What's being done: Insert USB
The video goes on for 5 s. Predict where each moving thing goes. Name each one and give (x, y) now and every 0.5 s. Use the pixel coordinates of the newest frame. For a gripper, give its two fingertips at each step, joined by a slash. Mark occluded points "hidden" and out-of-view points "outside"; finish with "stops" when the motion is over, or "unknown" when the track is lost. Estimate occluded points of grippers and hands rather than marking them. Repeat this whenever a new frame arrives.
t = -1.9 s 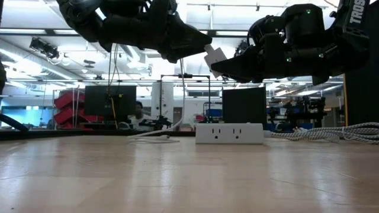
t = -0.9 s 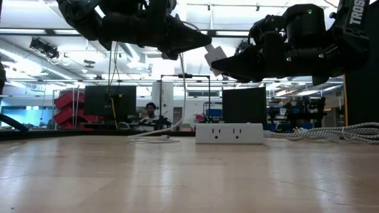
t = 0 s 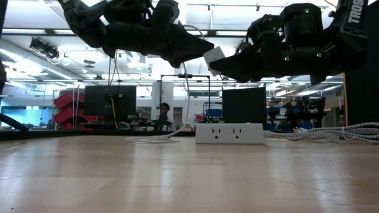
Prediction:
white USB wall charger: (216, 61) (216, 60) (216, 60) (216, 61) (214, 56) (214, 55) (213, 56) (206, 71) (210, 90) (216, 100) (216, 103)
white USB cable: (175, 112) (172, 111) (173, 113) (174, 113) (175, 112) (175, 111) (175, 111) (172, 115) (173, 120) (174, 123) (174, 123)
robot's left gripper: (214, 54)/(214, 51) (209, 47)/(209, 41) (206, 57)/(207, 51) (212, 62)/(213, 57) (213, 58)/(214, 53) (214, 54)/(214, 51) (212, 56)/(213, 54) (205, 69)/(205, 67) (209, 87)/(210, 86) (217, 100)/(217, 99) (213, 104)/(214, 103)
robot's right gripper: (209, 65)/(209, 66) (209, 64)/(209, 66) (209, 66)/(209, 67) (209, 66)/(209, 68) (208, 62)/(207, 63) (208, 60)/(207, 62) (208, 66)/(207, 70) (222, 73)/(220, 77) (232, 74)/(231, 77) (233, 76)/(232, 79) (234, 77)/(233, 79)

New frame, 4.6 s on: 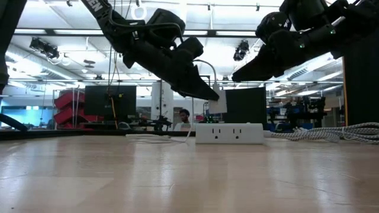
white USB wall charger: (217, 102) (216, 103) (215, 104) (215, 104) (214, 106) (213, 109) (219, 111) (222, 112) (223, 112) (225, 112) (227, 112)
white USB cable: (175, 123) (174, 123) (174, 124) (174, 124) (174, 124) (173, 124) (175, 125) (176, 124) (177, 124) (179, 121) (182, 117)
white power strip: (229, 134) (229, 134) (229, 134) (229, 134) (229, 134) (227, 134) (233, 134) (237, 134) (237, 134) (240, 134) (242, 134)
robot's left gripper: (217, 99)/(218, 98) (214, 103)/(214, 102) (216, 100)/(216, 98) (215, 101)/(215, 100) (215, 101)/(215, 100) (212, 106)/(212, 105) (217, 118)/(218, 117) (219, 122)/(220, 121) (219, 122)/(219, 122) (221, 121)/(223, 122) (212, 90)/(212, 86)

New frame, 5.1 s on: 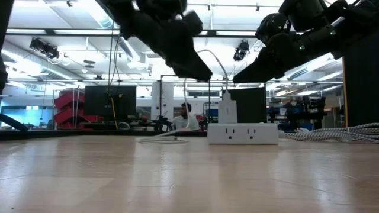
white USB cable: (182, 116) (182, 118) (181, 118) (181, 118) (181, 118) (181, 118) (184, 119) (189, 120) (191, 121) (194, 121) (197, 121)
robot's left gripper: (211, 80)/(210, 75) (185, 73)/(177, 63) (160, 80)/(157, 74) (159, 81)/(157, 78) (159, 81)/(158, 78) (159, 81)/(158, 78) (190, 92)/(186, 88) (213, 98)/(214, 93) (221, 96)/(222, 91) (231, 109)/(234, 105) (234, 108)/(236, 106)
robot's right gripper: (234, 78)/(233, 80) (236, 72)/(235, 74) (241, 72)/(240, 74) (261, 63)/(260, 65) (261, 63)/(261, 65) (261, 63)/(261, 65) (261, 59)/(260, 62) (267, 75)/(263, 79) (250, 106)/(247, 108) (246, 113)/(243, 115) (249, 121)/(245, 121)

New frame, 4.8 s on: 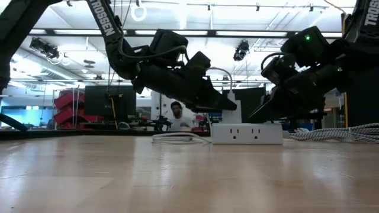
white USB wall charger: (232, 112) (232, 112) (233, 107) (232, 106) (233, 100) (234, 94) (229, 86) (222, 78) (222, 81) (223, 85) (223, 85)
white USB cable: (197, 121) (197, 121) (198, 120) (198, 120) (198, 118) (197, 116) (195, 114) stops
robot's left gripper: (234, 109)/(236, 106) (233, 111)/(234, 110) (235, 101)/(236, 100) (234, 99)/(235, 98) (234, 96)/(235, 95) (238, 79)/(239, 77) (221, 77)/(221, 75) (223, 76)/(223, 73) (223, 77)/(223, 74) (223, 75)/(223, 66) (223, 70)/(224, 67)
robot's right gripper: (249, 120)/(245, 121) (248, 121)/(245, 122) (249, 123)/(247, 124) (250, 125)/(248, 125) (250, 126)/(248, 126) (250, 125)/(248, 126) (240, 107)/(238, 109) (221, 86)/(220, 89) (220, 85)/(219, 87) (222, 90)/(221, 92) (222, 91)/(221, 93)

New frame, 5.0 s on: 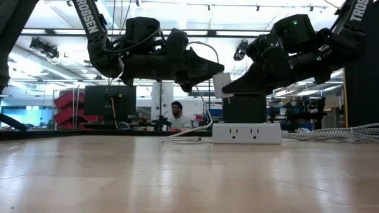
white USB wall charger: (223, 85) (224, 87) (229, 102) (247, 112) (265, 121) (280, 125) (294, 129) (297, 137) stops
white USB cable: (193, 114) (193, 114) (192, 106) (182, 118) (172, 130) (163, 134) (157, 134) (159, 137) stops
robot's left gripper: (223, 70)/(224, 67) (224, 69)/(224, 69) (223, 53)/(223, 53) (210, 58)/(210, 58) (152, 132)/(151, 132) (118, 148)/(116, 143) (82, 136)/(78, 134) (95, 117)/(92, 114) (122, 42)/(122, 42) (105, 49)/(105, 49) (100, 64)/(100, 64)
robot's right gripper: (222, 91)/(221, 93) (223, 94)/(222, 95) (229, 108)/(228, 109) (232, 98)/(230, 100) (273, 125)/(269, 130) (277, 124)/(273, 128) (308, 133)/(300, 138) (294, 111)/(279, 118) (266, 24)/(266, 25) (287, 36)/(287, 36) (286, 55)/(286, 55)

